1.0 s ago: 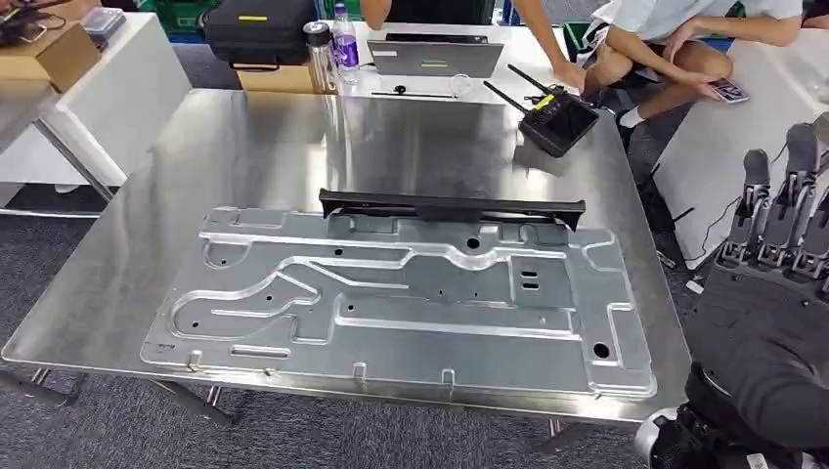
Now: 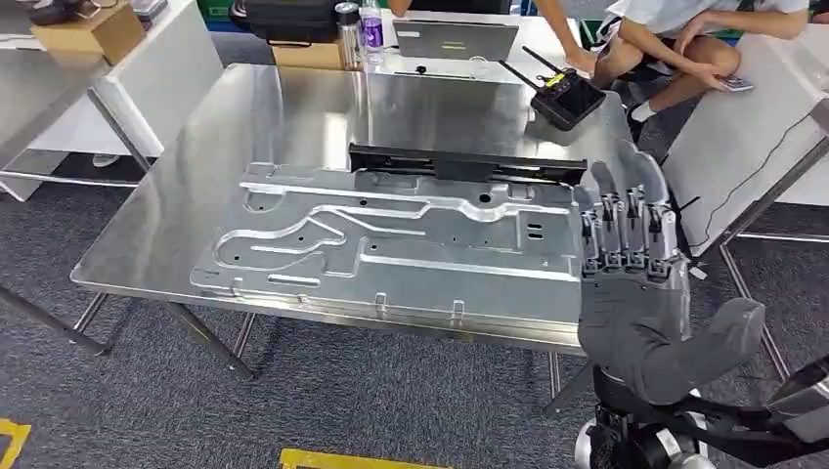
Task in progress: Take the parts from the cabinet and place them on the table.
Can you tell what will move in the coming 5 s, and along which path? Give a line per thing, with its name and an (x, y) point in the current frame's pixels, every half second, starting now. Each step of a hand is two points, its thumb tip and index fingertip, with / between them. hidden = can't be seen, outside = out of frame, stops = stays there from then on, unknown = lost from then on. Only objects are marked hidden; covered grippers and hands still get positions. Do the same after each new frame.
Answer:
right robot hand: (754, 304)/(642, 154) (669, 309)/(573, 176) (617, 307)/(532, 189) (611, 302)/(525, 187) (619, 308)/(528, 188) (628, 314)/(534, 191) (630, 316)/(536, 193) (628, 313)/(533, 189) (627, 309)/(530, 187) (653, 305)/(555, 181) (718, 307)/(616, 175)

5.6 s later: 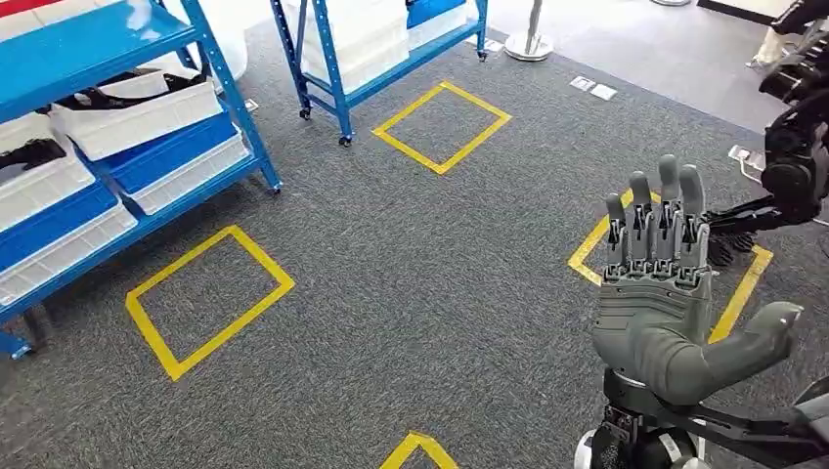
right robot hand: (795, 308)/(689, 167) (807, 312)/(698, 164) (818, 315)/(708, 161) (827, 316)/(715, 157) (827, 317)/(717, 153) (827, 321)/(722, 169) (826, 322)/(724, 175) (827, 324)/(729, 175) (806, 320)/(733, 174) (741, 307)/(731, 175) (657, 293)/(733, 174)

